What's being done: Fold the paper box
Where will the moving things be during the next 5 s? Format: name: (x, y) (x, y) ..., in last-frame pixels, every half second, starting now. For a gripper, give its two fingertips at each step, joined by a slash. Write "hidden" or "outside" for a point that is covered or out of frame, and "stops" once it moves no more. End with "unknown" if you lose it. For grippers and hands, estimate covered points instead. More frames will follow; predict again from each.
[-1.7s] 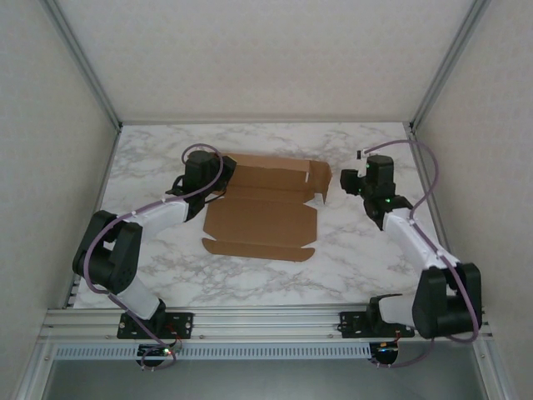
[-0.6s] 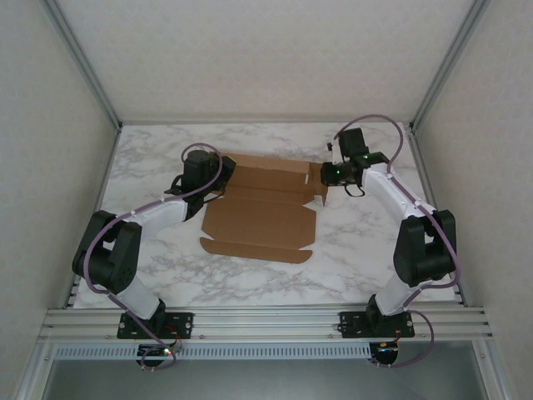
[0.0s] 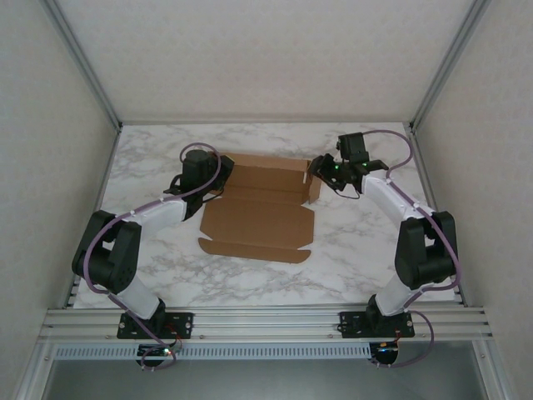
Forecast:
robot's right gripper: (312, 169)/(321, 176) (345, 154)/(357, 156) (331, 188)/(343, 181) (317, 186)/(327, 177) (307, 191)/(315, 181) (301, 190)/(311, 181) (305, 185)/(315, 178) (308, 179)/(315, 175) (312, 174)/(317, 173) (313, 176)/(322, 176) (311, 179)/(335, 178)

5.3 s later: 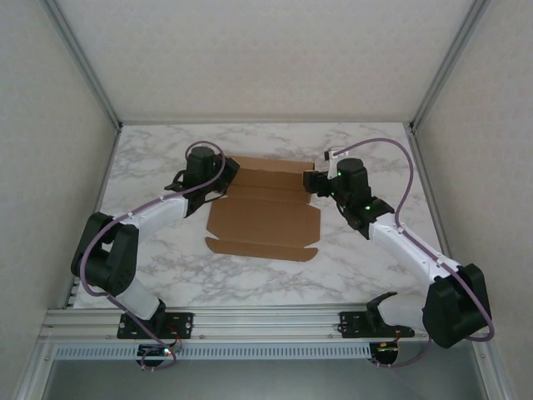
brown cardboard box: (266, 208) (267, 211) (269, 214) (271, 216) (275, 217) (277, 218) (277, 218) (277, 217) (279, 217) stops
robot's left gripper: (236, 165)/(237, 165) (235, 171)/(235, 171) (234, 173)/(234, 173) (241, 177)/(241, 177) (244, 177)/(244, 177) (248, 176)/(248, 176) (248, 176)/(248, 175) (249, 175)/(250, 173) (238, 172)/(246, 164) (196, 174)/(210, 172) (192, 180)/(207, 181)
robot's right gripper: (308, 172)/(330, 170) (305, 162)/(321, 166) (293, 162)/(305, 169) (300, 160)/(307, 168) (270, 176)/(278, 189) (273, 172)/(278, 185) (274, 171)/(276, 178) (275, 174)/(276, 177) stops

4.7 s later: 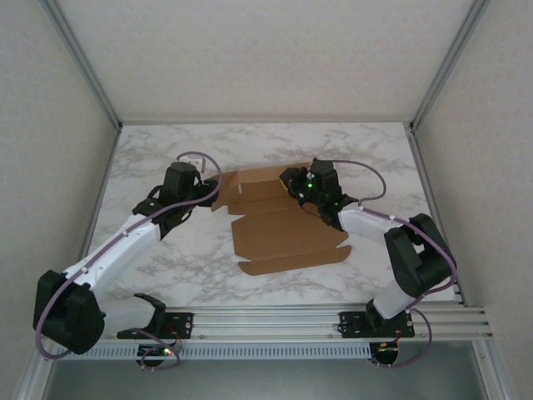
robot's left gripper: (196, 183)/(212, 184) (201, 181)/(215, 184) (207, 185)/(213, 187) (210, 185)/(210, 185) (185, 174)/(206, 178) (198, 187)/(213, 192) (207, 188)/(209, 188) (217, 188)/(221, 188) (200, 174)/(218, 176) (200, 159)/(216, 160) (230, 181)/(245, 175)

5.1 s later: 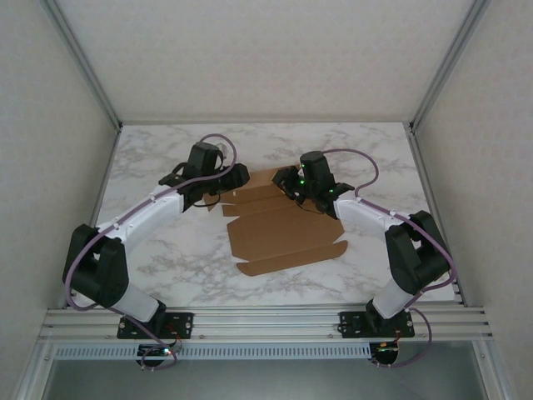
robot's left gripper: (231, 180)/(246, 174) (227, 183)/(242, 177) (236, 184)/(245, 179) (238, 180)/(242, 179) (217, 186)/(227, 181) (219, 206)/(230, 200) (215, 201)/(227, 195) (185, 206)/(197, 197) (208, 196)/(219, 192) (236, 211)/(237, 211) (223, 201)/(225, 200)

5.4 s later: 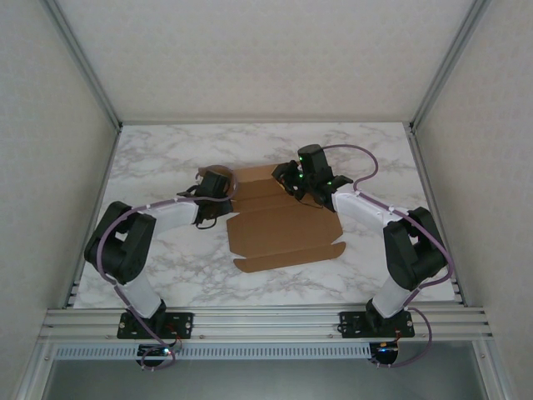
robot's left gripper: (218, 206)/(224, 204) (220, 205)/(230, 202) (228, 203)/(237, 200) (248, 203)/(257, 200) (237, 200)/(247, 198) (225, 197)/(236, 196) (185, 170)/(193, 163) (215, 183)/(223, 178) (224, 189)/(233, 185) (230, 178)/(241, 179) (226, 176)/(237, 183)

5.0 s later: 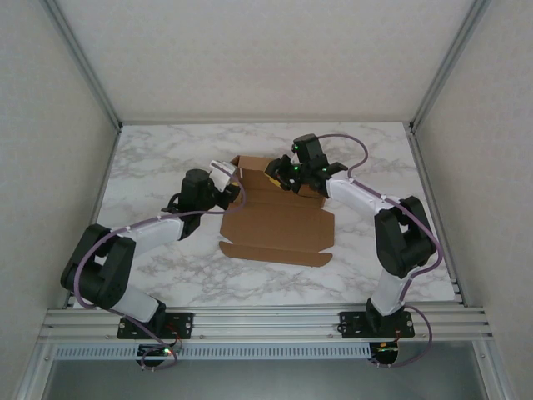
brown cardboard box: (277, 211) (277, 209) (277, 209) (277, 209) (276, 209) (274, 208) (274, 208) (273, 207) (270, 206) (267, 206) (265, 206)
robot's left gripper: (226, 176)/(237, 183) (233, 172)/(243, 180) (233, 172)/(243, 179) (235, 170)/(245, 177) (230, 165)/(241, 174) (185, 150)/(198, 150) (209, 162)/(220, 165) (227, 175)/(236, 182) (234, 169)/(243, 177) (230, 160)/(240, 167) (231, 161)/(233, 162)
robot's right gripper: (266, 173)/(271, 178) (264, 175)/(268, 180) (263, 167)/(275, 180) (286, 159)/(295, 179) (294, 164)/(301, 180) (294, 166)/(300, 181) (292, 167)/(299, 182) (290, 165)/(297, 181) (287, 164)/(294, 180) (283, 164)/(290, 179) (283, 165)/(290, 180)

